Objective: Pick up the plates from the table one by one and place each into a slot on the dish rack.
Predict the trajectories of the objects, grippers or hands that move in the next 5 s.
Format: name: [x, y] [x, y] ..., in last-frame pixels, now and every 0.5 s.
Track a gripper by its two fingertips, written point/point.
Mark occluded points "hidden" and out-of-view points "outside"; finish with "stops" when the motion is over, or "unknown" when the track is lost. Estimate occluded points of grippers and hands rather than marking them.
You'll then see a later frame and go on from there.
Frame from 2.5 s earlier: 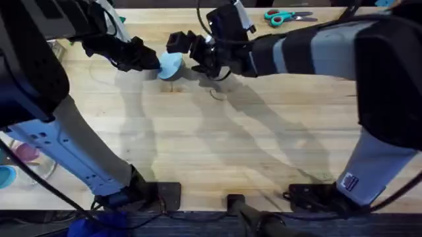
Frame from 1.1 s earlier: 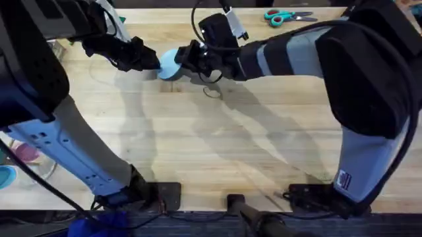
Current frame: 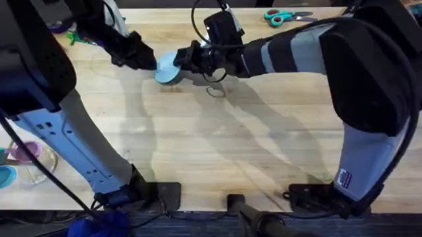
light blue plate: [167, 67] [179, 57] [203, 43] [263, 31] [326, 22] [365, 17] [385, 23] [398, 28] [396, 26] [392, 23] [388, 20]
robot's left gripper: [154, 66]/[154, 66] [133, 26]/[133, 26] [125, 13]/[125, 13] [115, 34]/[115, 34] [112, 44]/[112, 44] [87, 44]/[139, 46] [91, 61]/[142, 62] stops
robot's right gripper: [178, 63]/[178, 63] [187, 52]/[187, 52] [210, 37]/[210, 37] [273, 9]/[273, 9] [352, 13]/[352, 13] [406, 2]/[406, 2] [410, 12]/[410, 12] [421, 19]/[421, 19] [410, 22]/[410, 22] [412, 14]/[412, 14] [405, 11]/[405, 11]

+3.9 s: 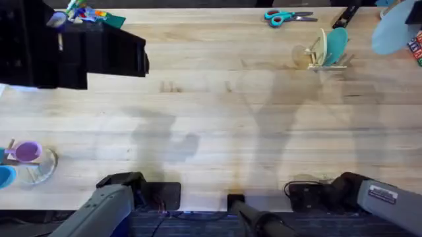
light blue plate: [397, 27] [393, 24] [389, 20] [384, 18] [374, 21] [365, 23] [360, 27] [355, 31] [350, 36] [346, 41] [344, 44]
robot's right gripper: [416, 20]/[416, 20] [410, 17]/[410, 17] [406, 12]/[406, 12] [399, 12]/[399, 12] [389, 15]/[389, 15] [379, 17]/[379, 17] [372, 21]/[372, 21] [367, 26]/[367, 26] [362, 30]/[362, 30] [357, 36]/[357, 36] [355, 37]/[357, 37]

